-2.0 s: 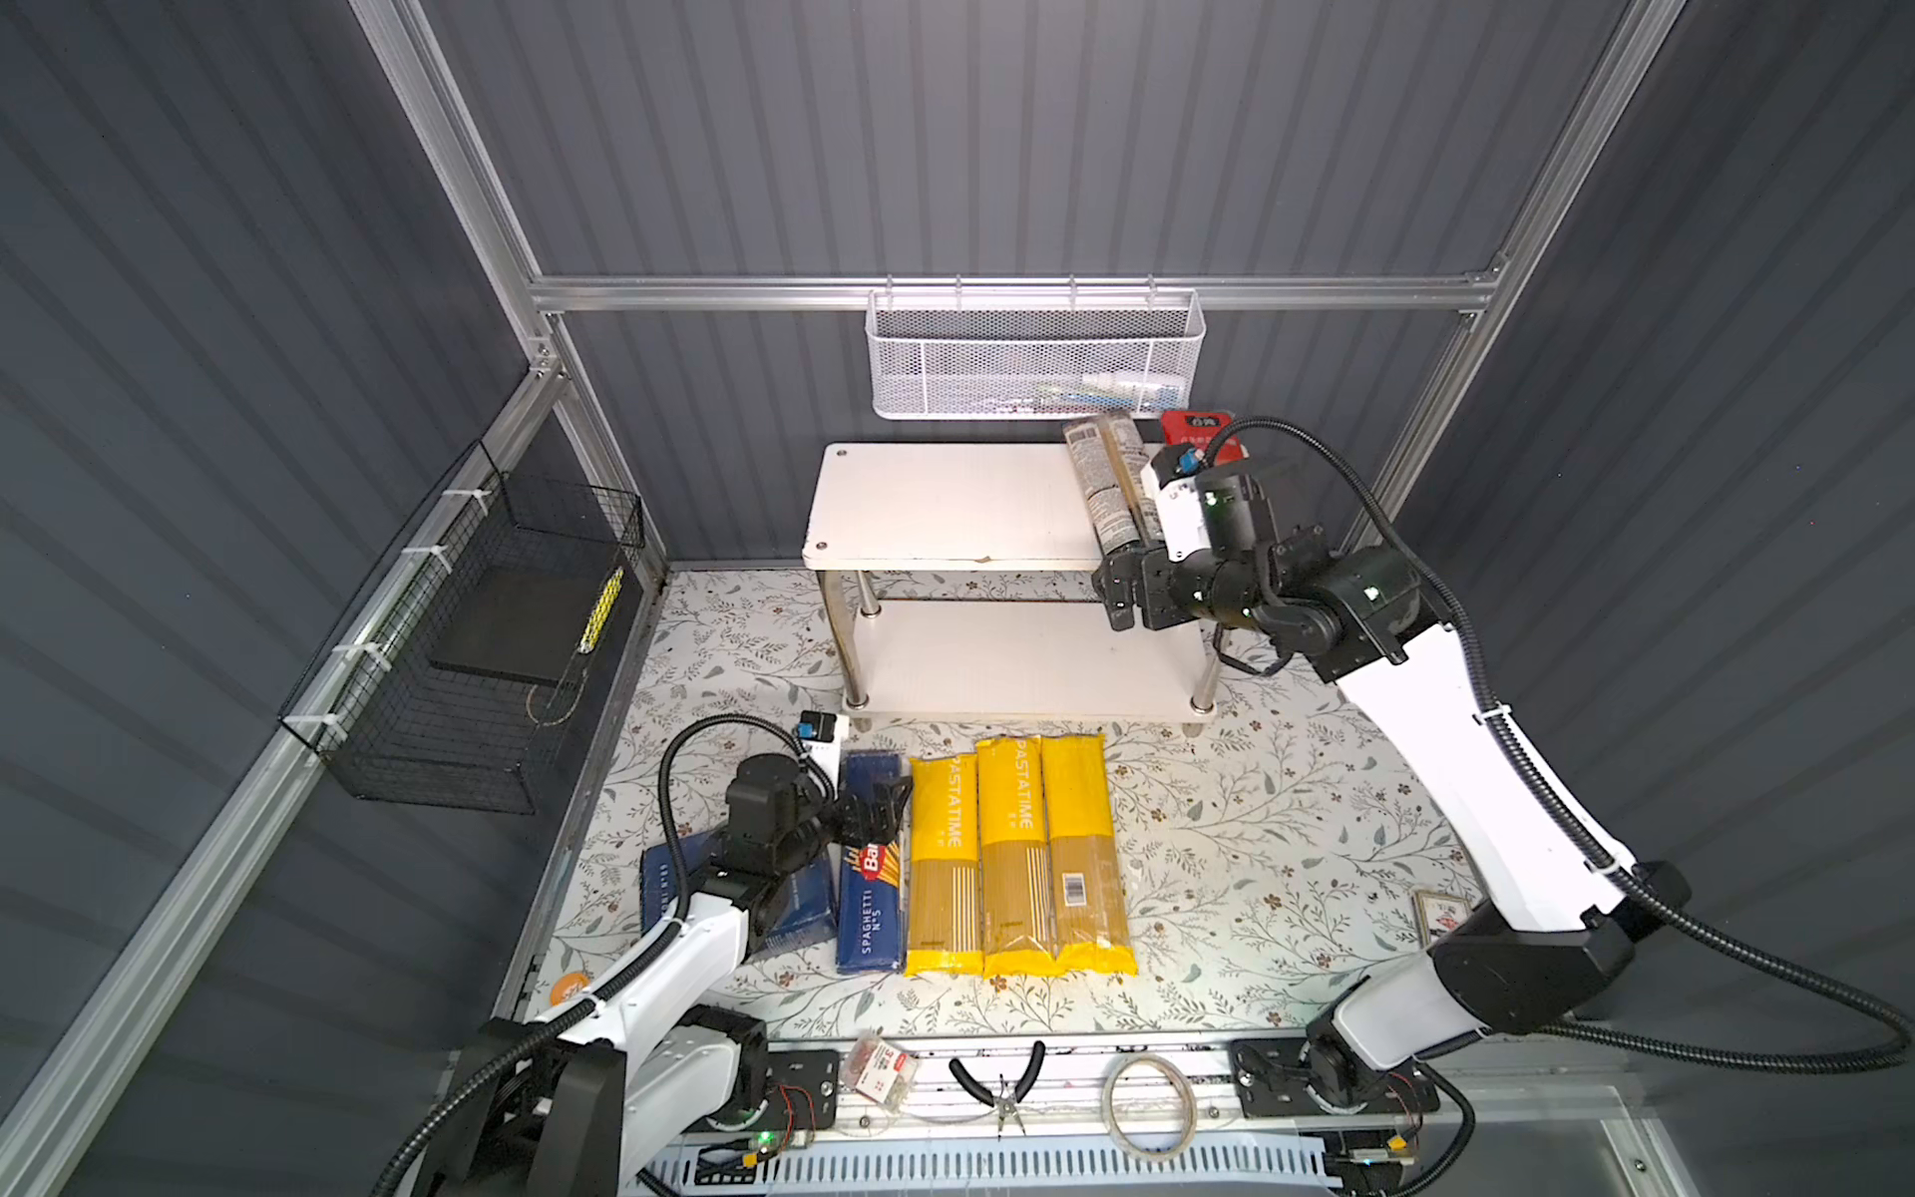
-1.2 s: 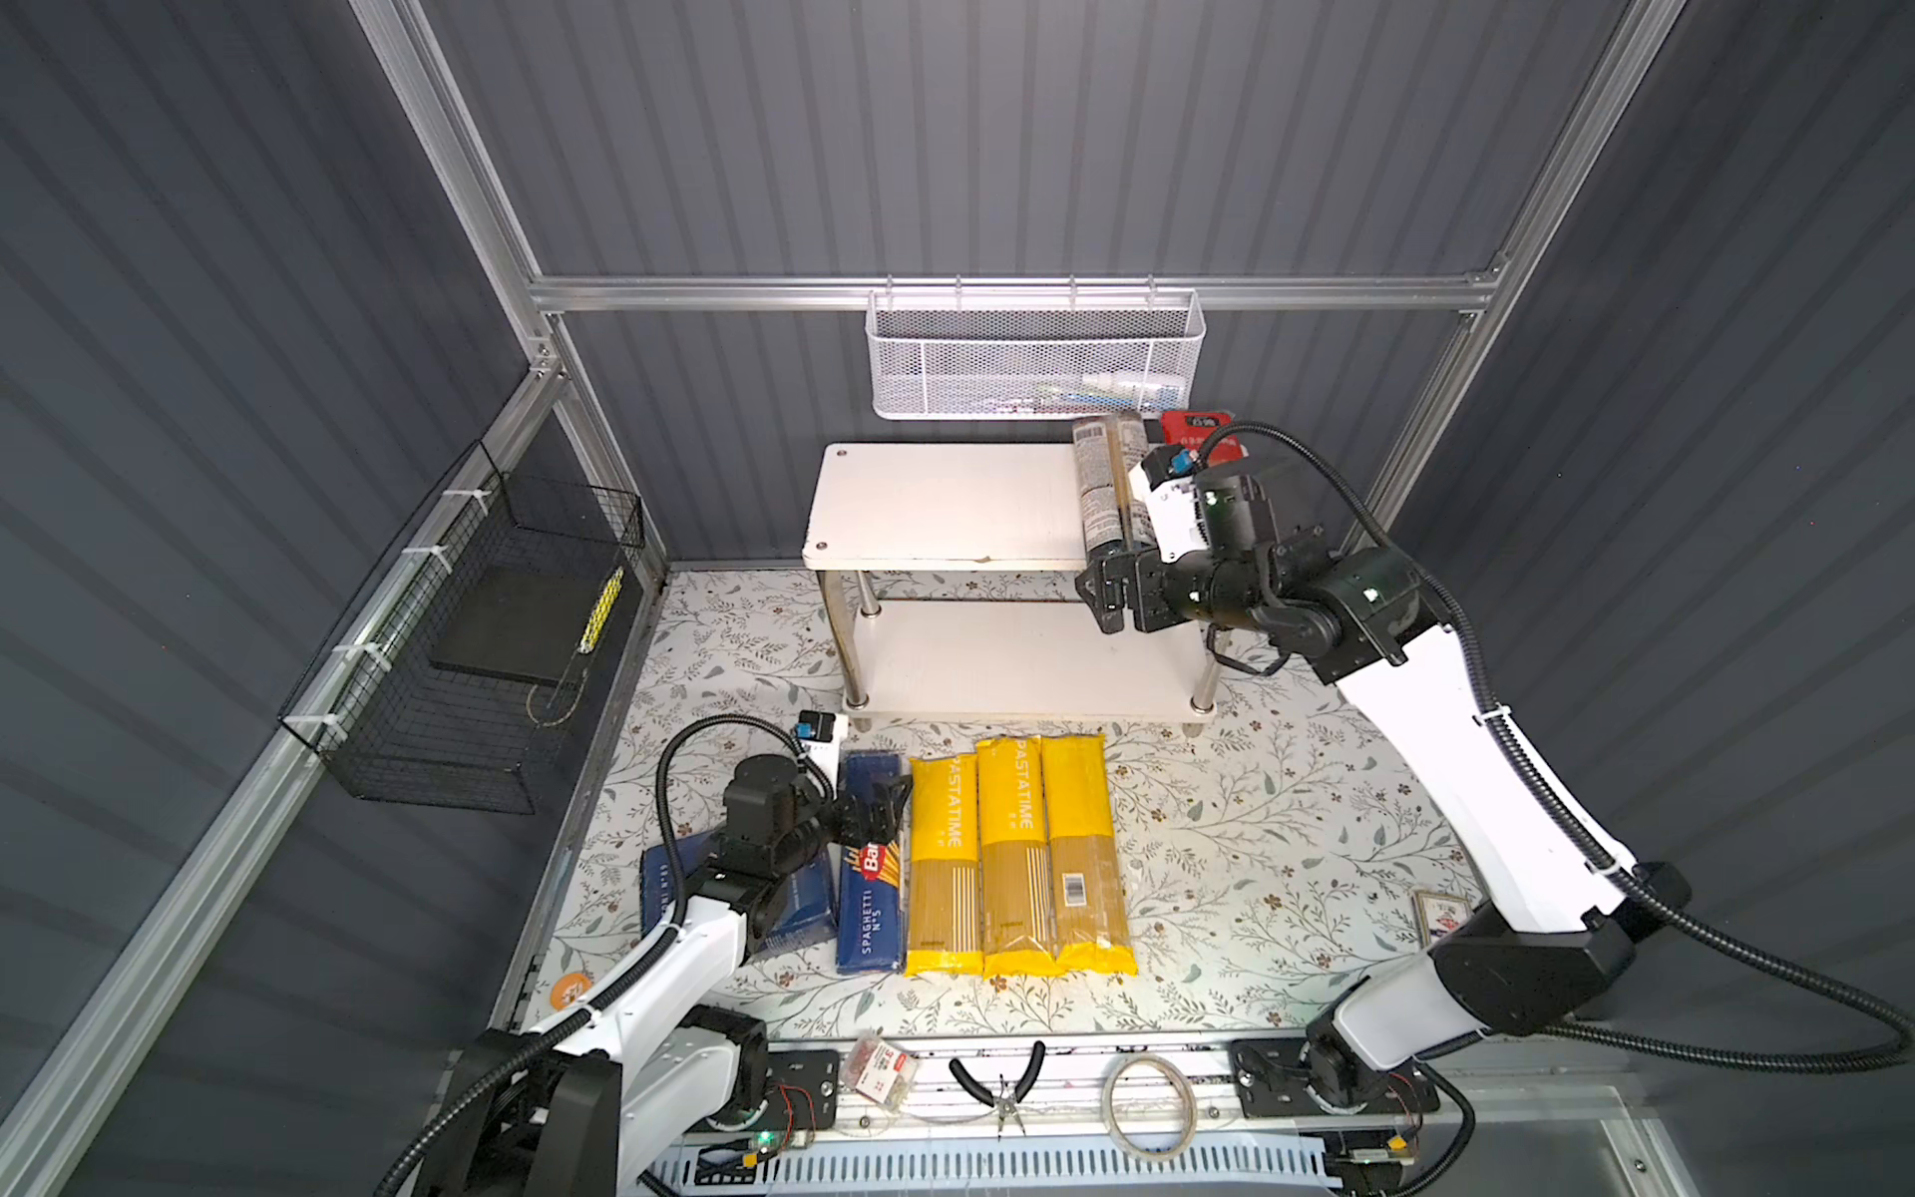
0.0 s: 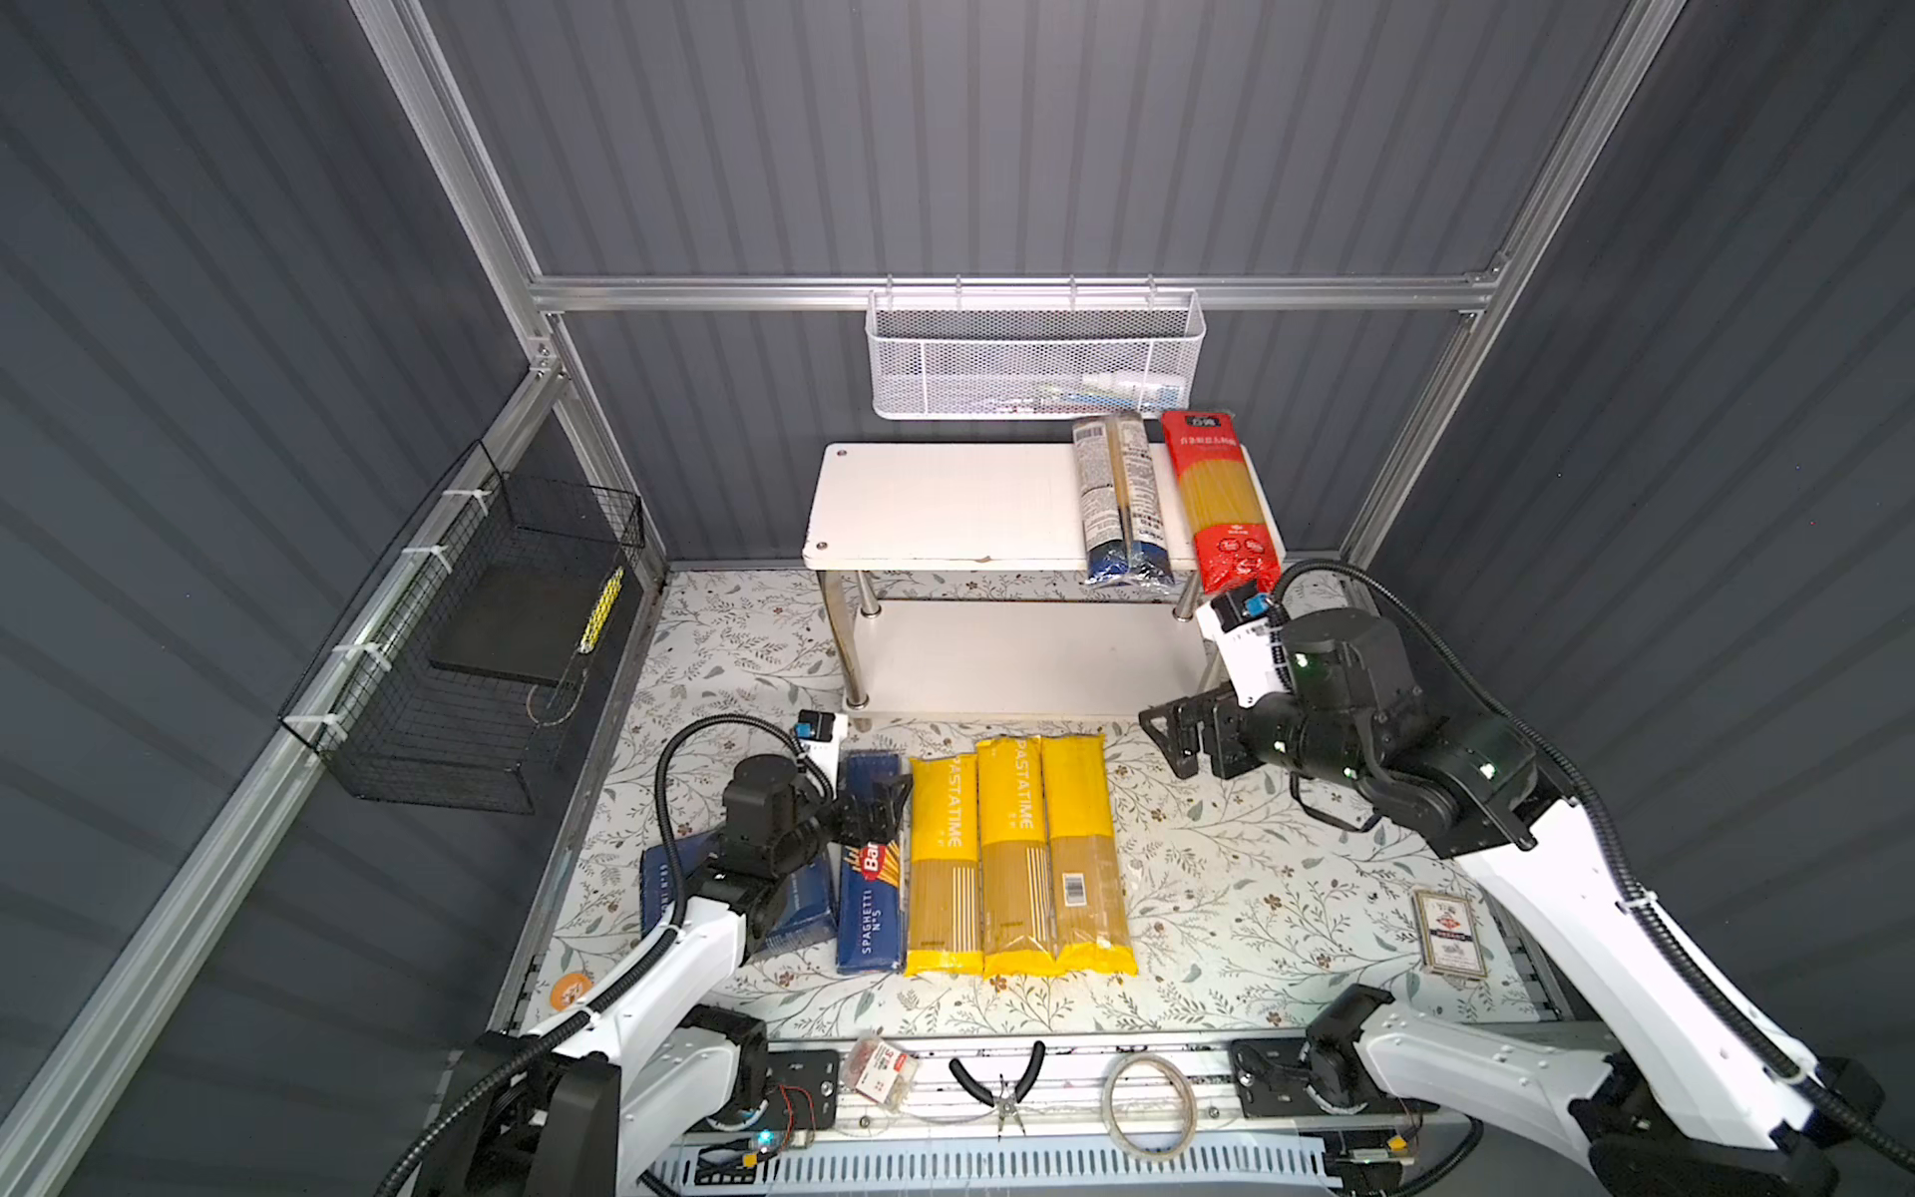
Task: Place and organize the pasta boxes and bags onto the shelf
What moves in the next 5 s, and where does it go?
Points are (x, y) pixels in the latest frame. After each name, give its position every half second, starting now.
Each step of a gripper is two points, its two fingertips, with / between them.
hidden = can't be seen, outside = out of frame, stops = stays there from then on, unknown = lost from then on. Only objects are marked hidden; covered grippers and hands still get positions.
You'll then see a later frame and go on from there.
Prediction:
right gripper: (1140, 718)/(1179, 751) (1144, 765)/(1175, 800) (1139, 818)/(1160, 854) (1114, 856)/(1123, 893) (1081, 855)/(1087, 895) (1057, 853)/(1064, 894) (1041, 854)/(1050, 893) (1046, 858)/(1055, 898) (1056, 864)/(1065, 907) (1053, 868)/(1063, 913) (1048, 875)/(1080, 902)

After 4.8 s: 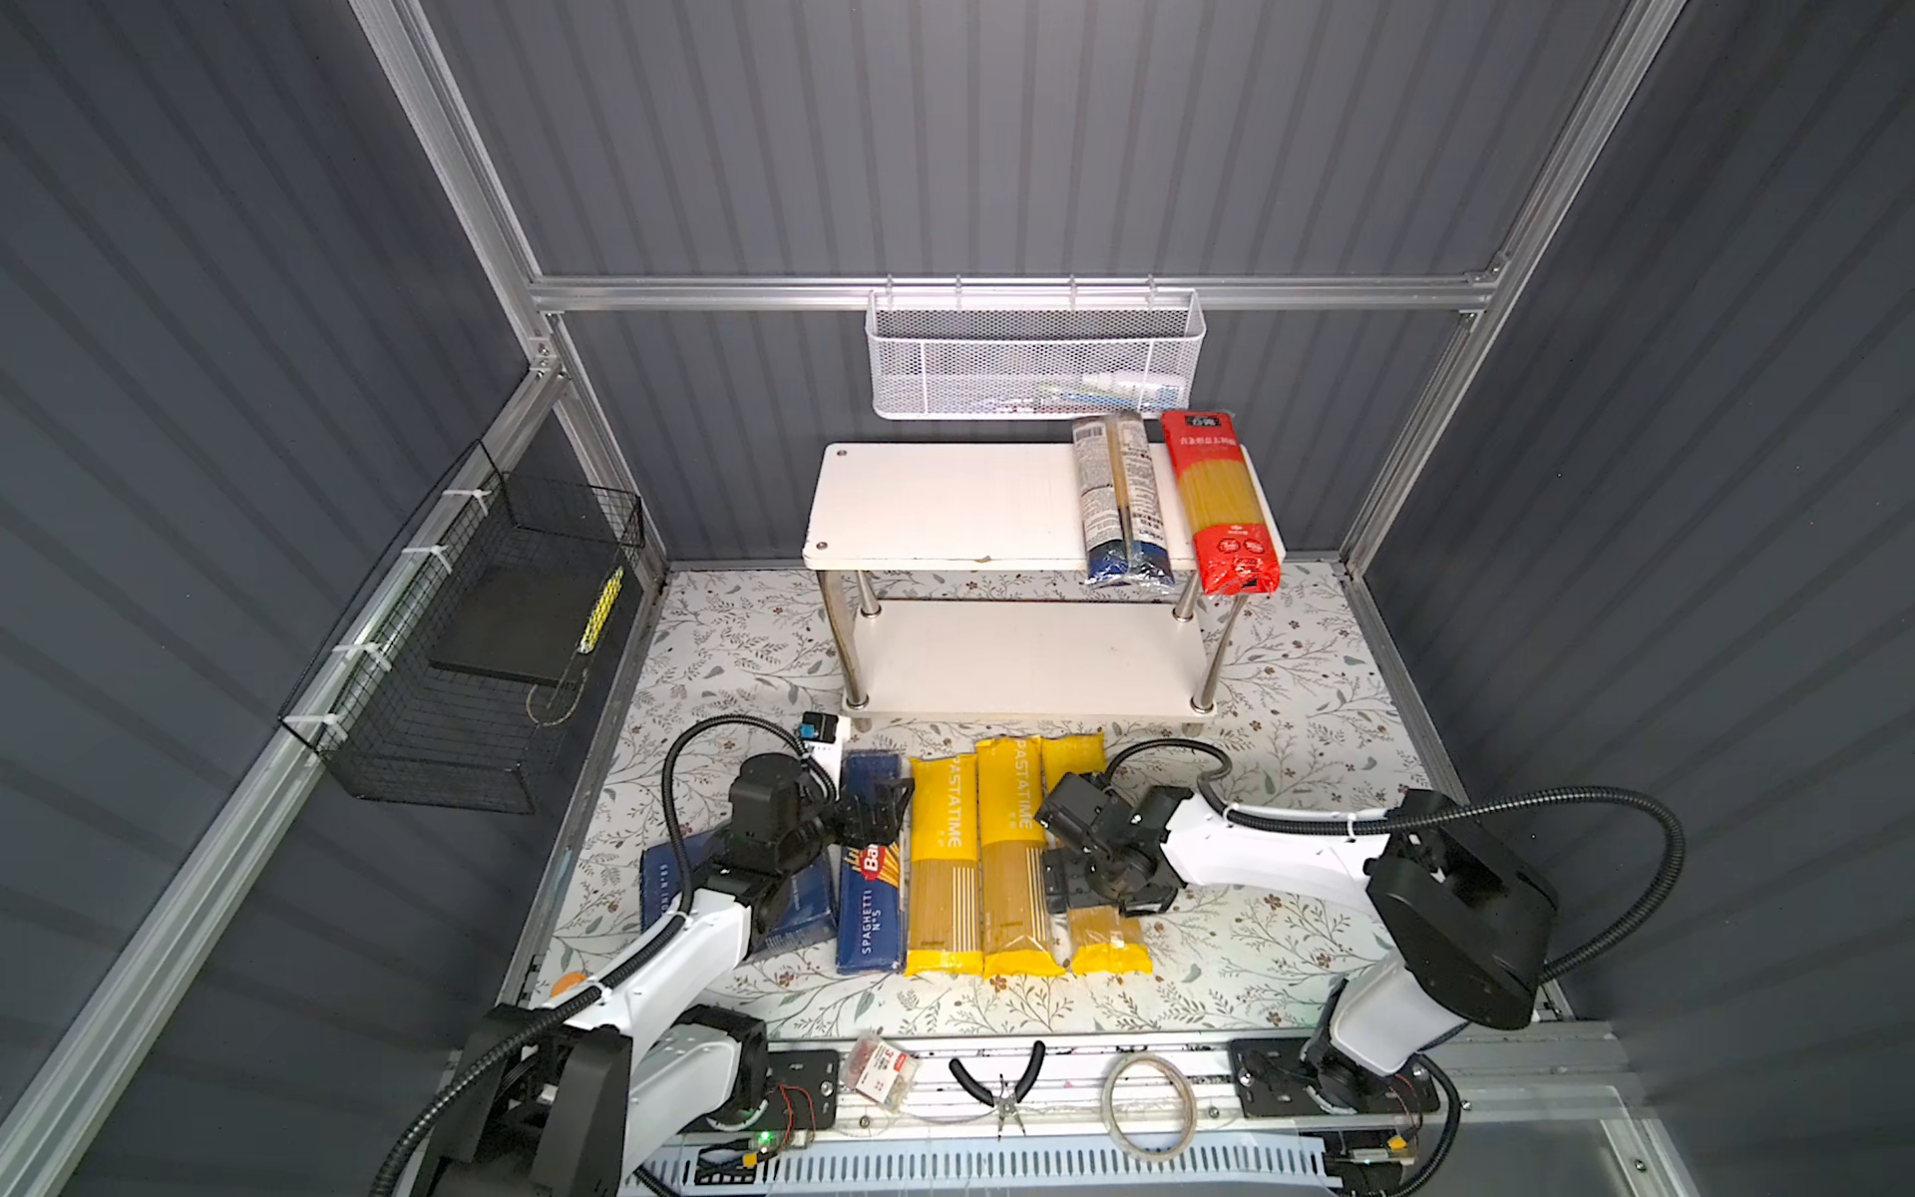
yellow spaghetti bag with barcode: (1092, 853) (1092, 853) (1096, 852) (1098, 850) (1101, 850) (1107, 853) (1110, 856) (1092, 847) (1029, 823) (982, 787) (939, 748)
right gripper: (1044, 868)/(1056, 913) (1053, 886)/(1116, 886) (1066, 893)/(1130, 886) (1078, 895)/(1134, 886) (1086, 895)/(1134, 886) (1092, 901)/(1143, 892) (1103, 903)/(1150, 891) (1089, 892)/(1137, 880) (1035, 874)/(1080, 856) (990, 841)/(1038, 823) (952, 799)/(1002, 781)

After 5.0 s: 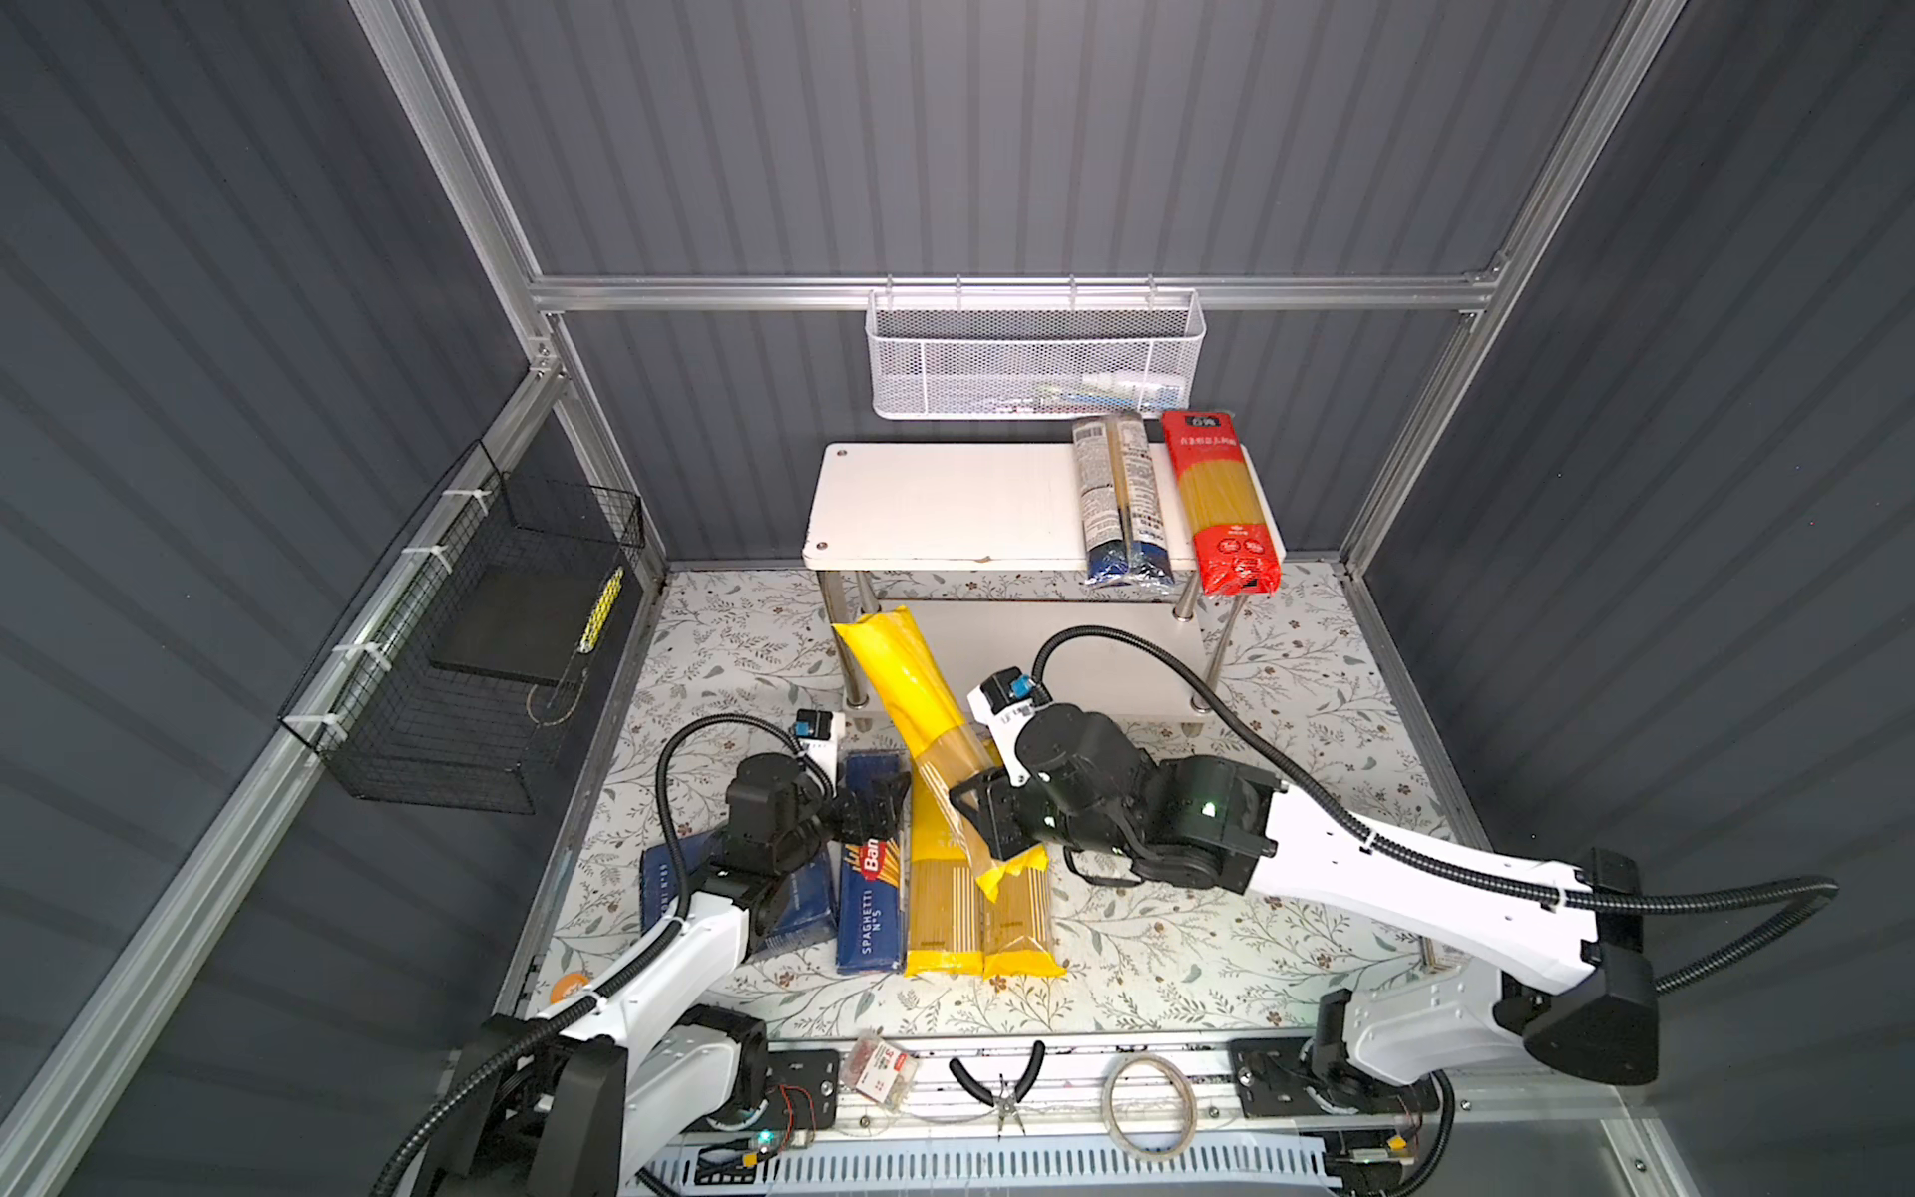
yellow spaghetti bag with barcode: (939, 748) (919, 664) (978, 581) (1011, 509) (1023, 480) (1034, 465) (1030, 485) (1026, 510) stops
left gripper: (910, 778)/(895, 832) (910, 778)/(895, 832) (910, 778)/(895, 832) (910, 778)/(895, 832) (910, 778)/(895, 832) (910, 778)/(895, 832) (910, 778)/(895, 832) (910, 778)/(895, 832) (910, 778)/(895, 832) (907, 775)/(892, 832) (844, 781)/(850, 829)
right gripper: (952, 799)/(1002, 781) (934, 727)/(981, 709) (981, 643)/(1029, 631) (1005, 578)/(1050, 569) (1011, 544)/(1059, 537) (1017, 527)/(1065, 521) (1017, 504)/(1062, 504) (1024, 504)/(1063, 521) (1032, 551)/(1065, 593) (1002, 667)/(1047, 706) (972, 673)/(1017, 712)

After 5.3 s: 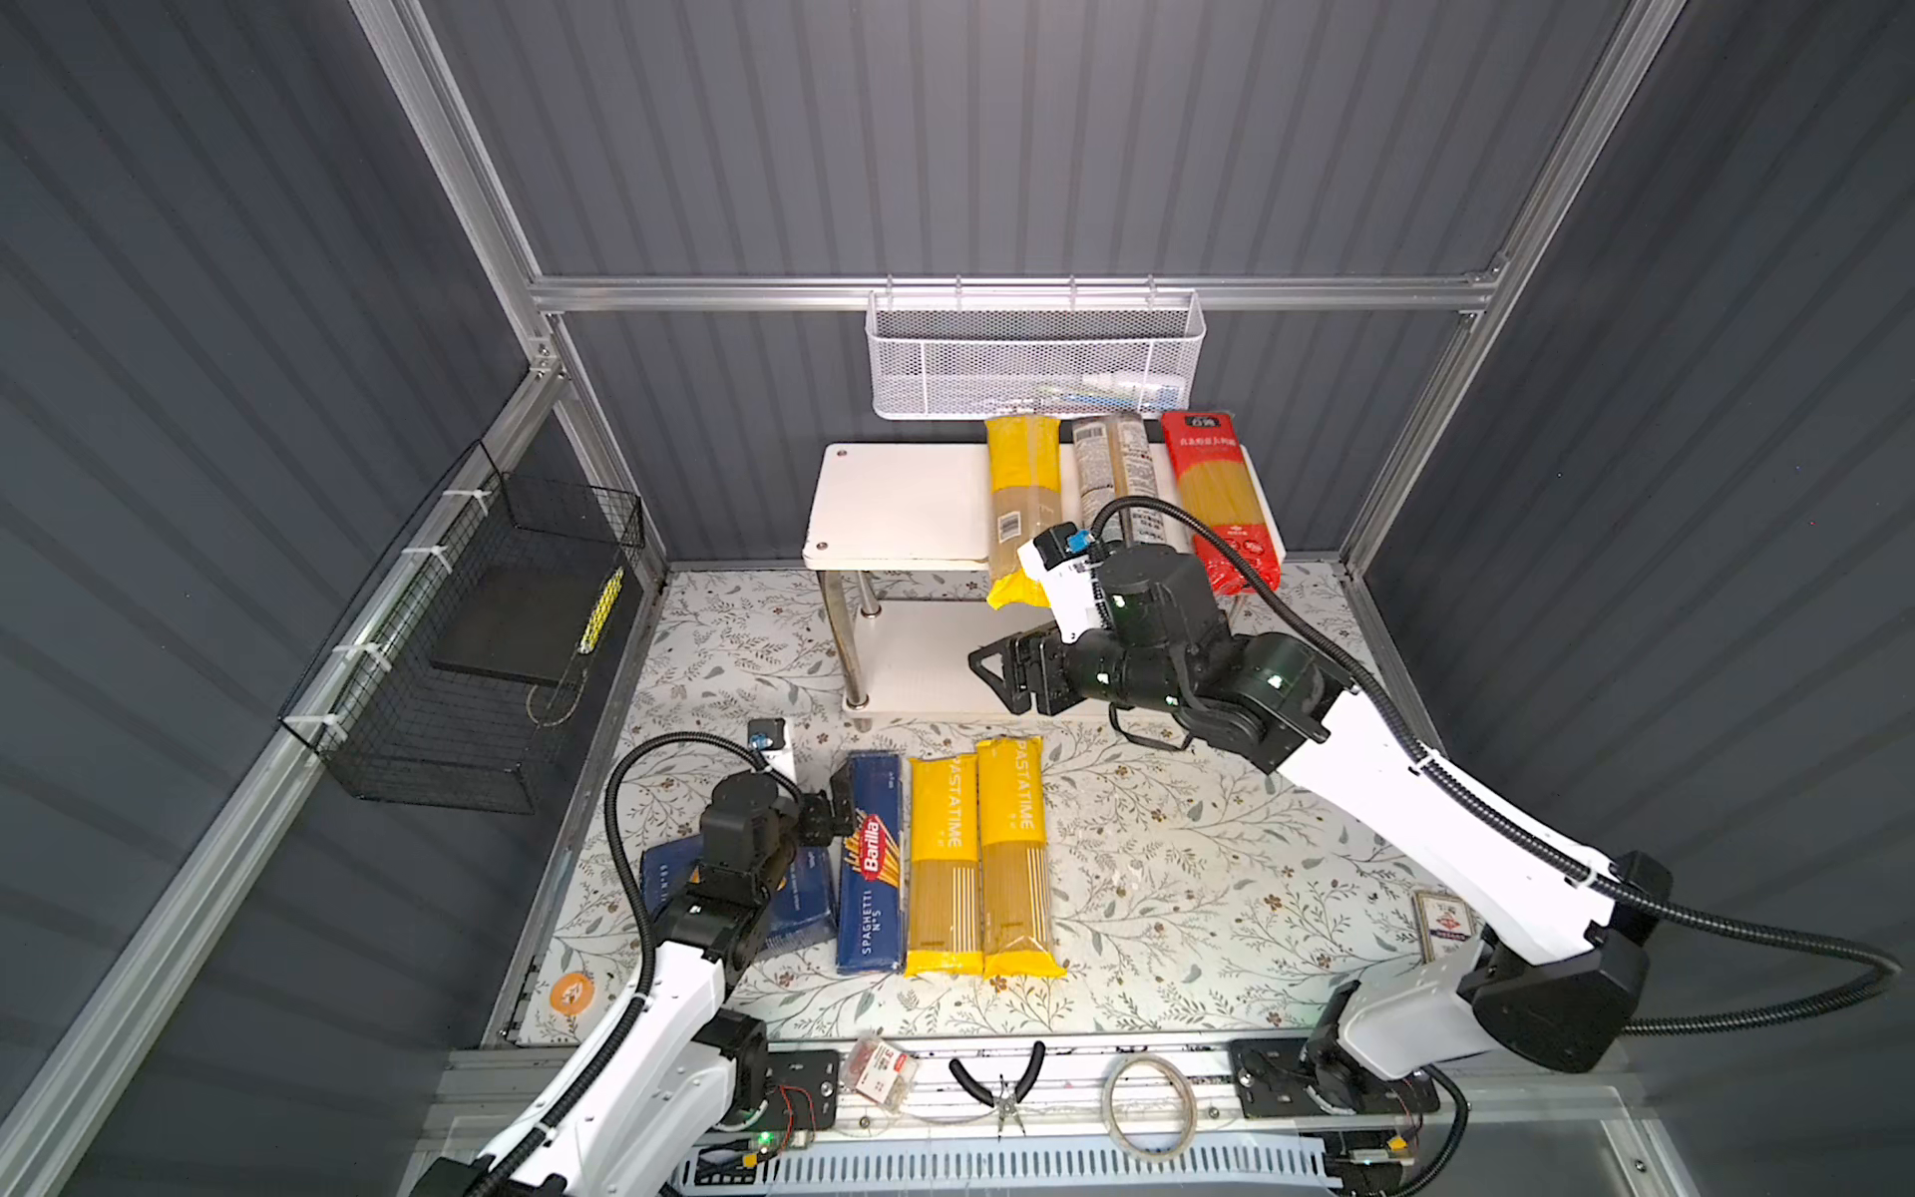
right gripper: (969, 658)/(1011, 700) (967, 642)/(1009, 684) (982, 713)/(1020, 756) (1032, 836)/(1053, 878) (1005, 858)/(1020, 904) (980, 873)/(999, 915) (975, 881)/(1017, 904) (970, 888)/(1034, 893) (999, 907)/(1063, 896) stops

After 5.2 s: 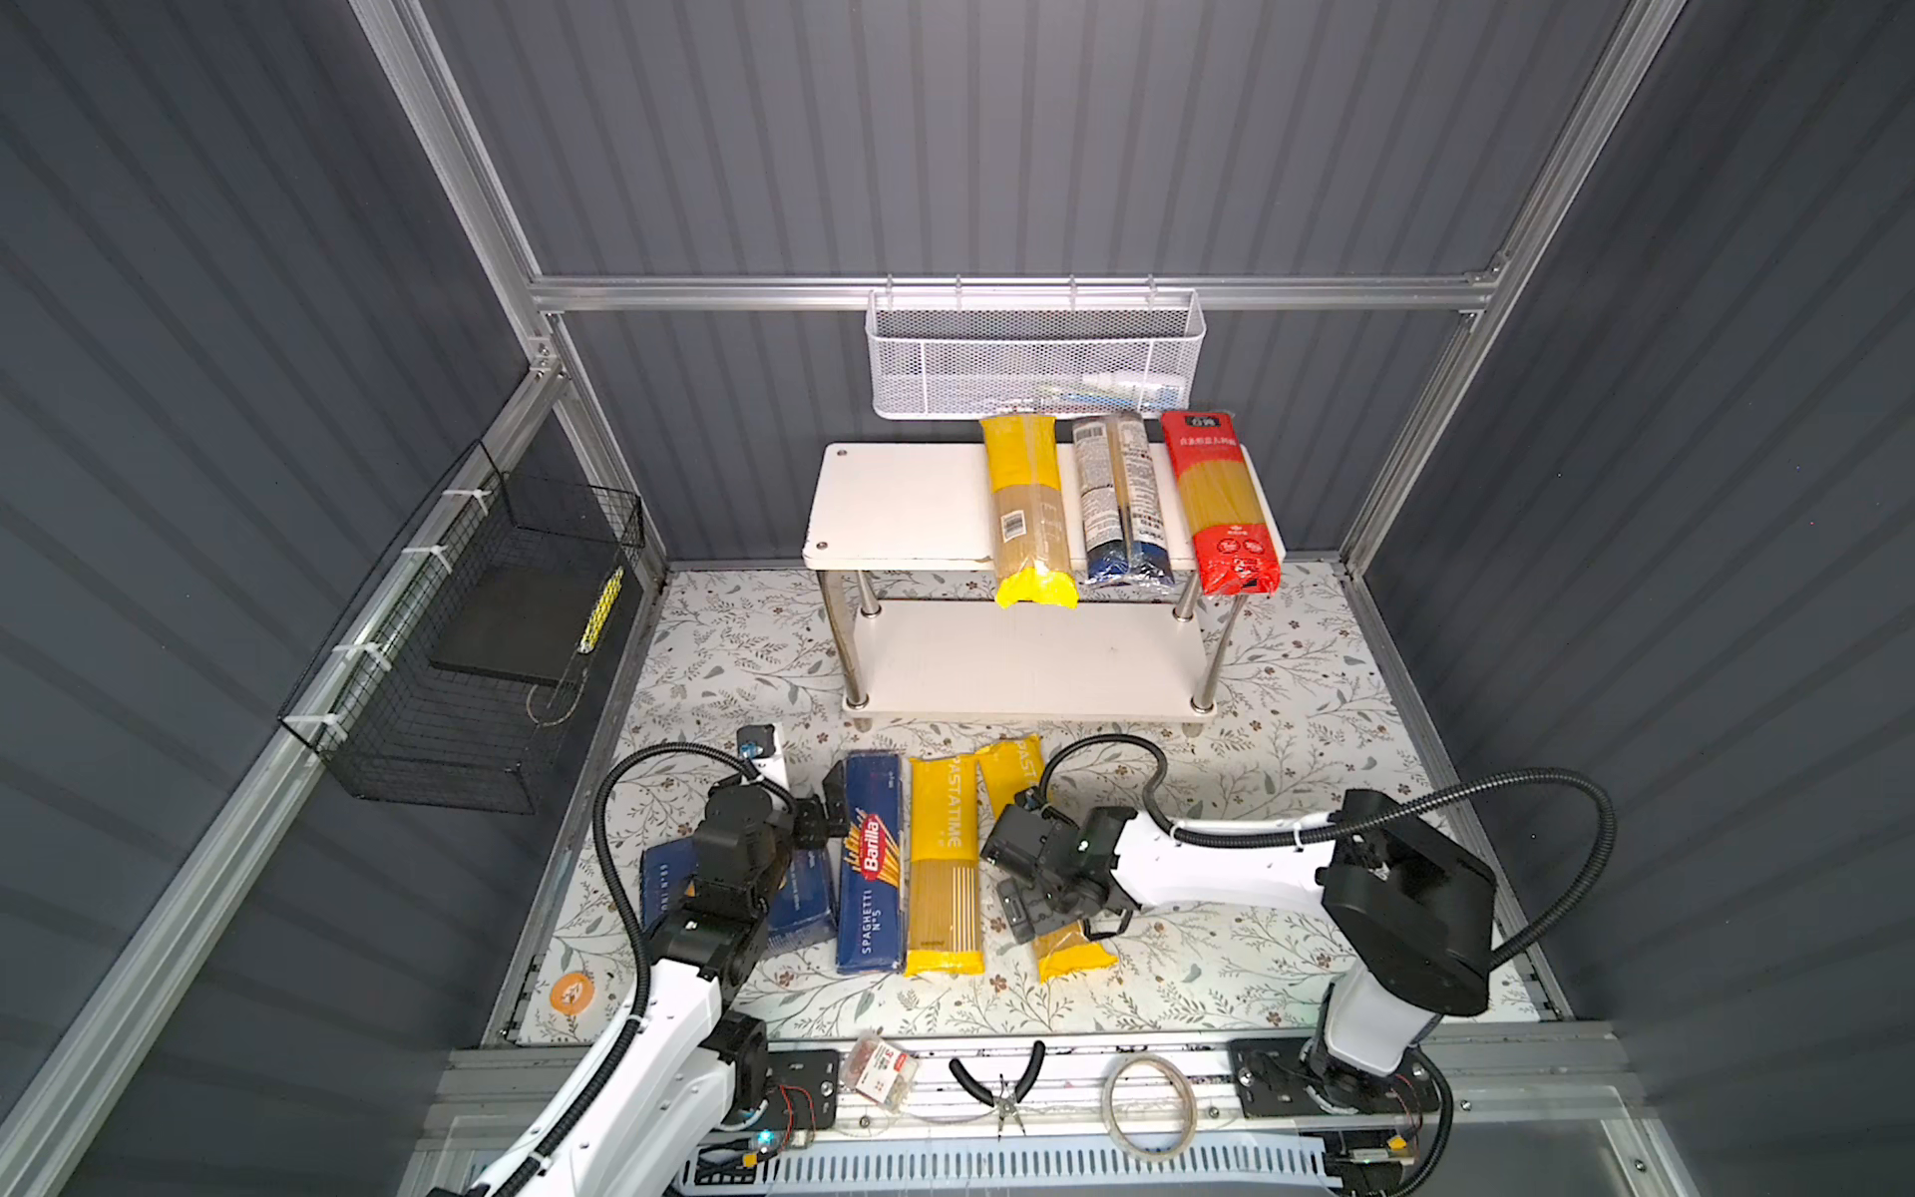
yellow spaghetti bag: (1044, 856) (1044, 856) (1043, 856) (1041, 856) (1040, 854) (1039, 854) (1038, 857) (1016, 844) (982, 816) (946, 772) (916, 719)
right gripper: (1008, 916)/(1077, 895) (1007, 912)/(1077, 891) (1012, 909)/(1075, 890) (1017, 907)/(1074, 889) (1022, 905)/(1076, 890) (1028, 904)/(1079, 892) (1033, 904)/(1083, 889) (1017, 890)/(1065, 872) (987, 865)/(1034, 847) (953, 827)/(1001, 809) (927, 778)/(975, 760)

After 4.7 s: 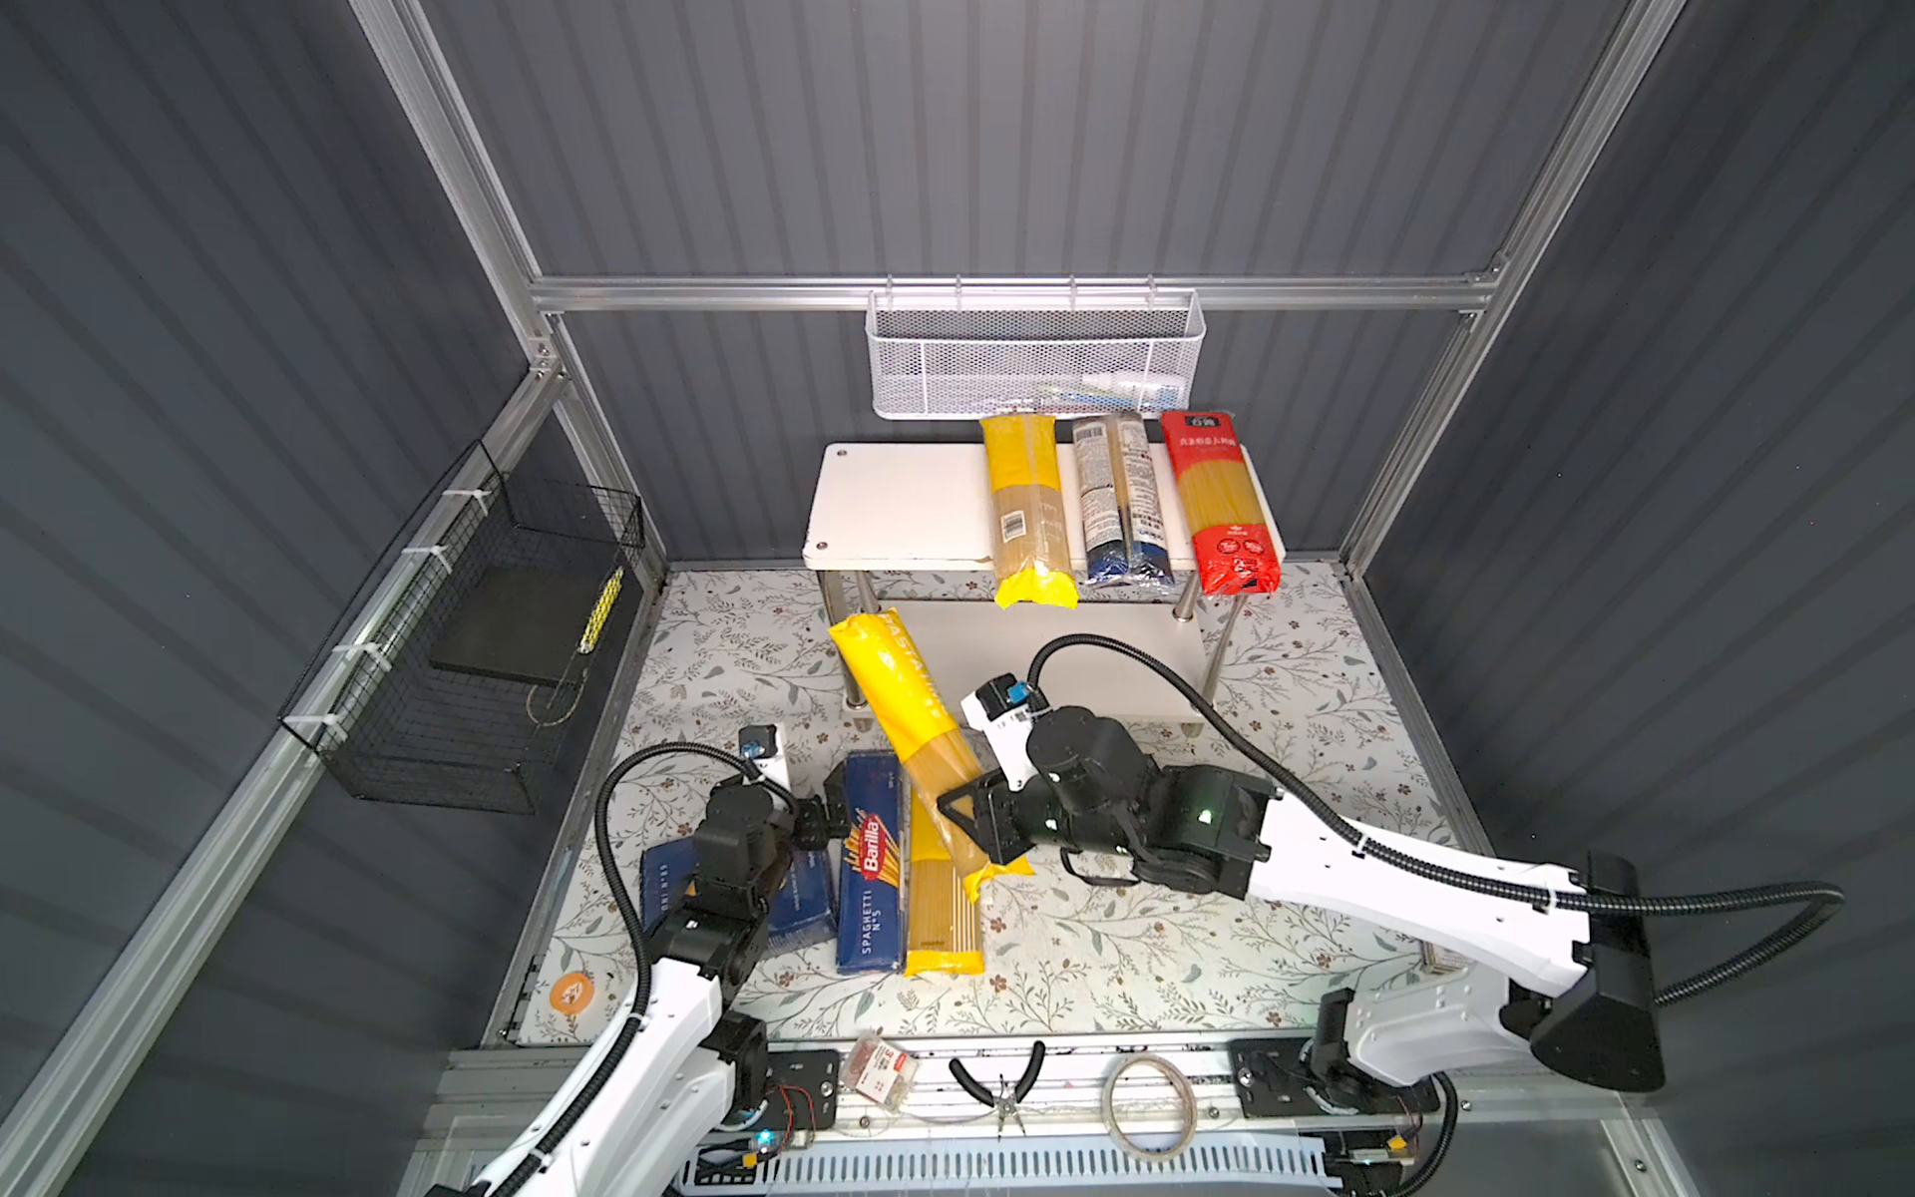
yellow spaghetti bag: (930, 748) (904, 694) (885, 604) (876, 521) (893, 484) (913, 458) (911, 491) (910, 511) stops
right gripper: (939, 805)/(987, 787) (916, 754)/(963, 736) (888, 670)/(935, 656) (869, 590)/(917, 580) (880, 553)/(926, 547) (895, 527)/(939, 524) (897, 497)/(938, 504) (887, 494)/(922, 527) (911, 562)/(944, 604) (909, 594)/(940, 634) (897, 606)/(929, 645)

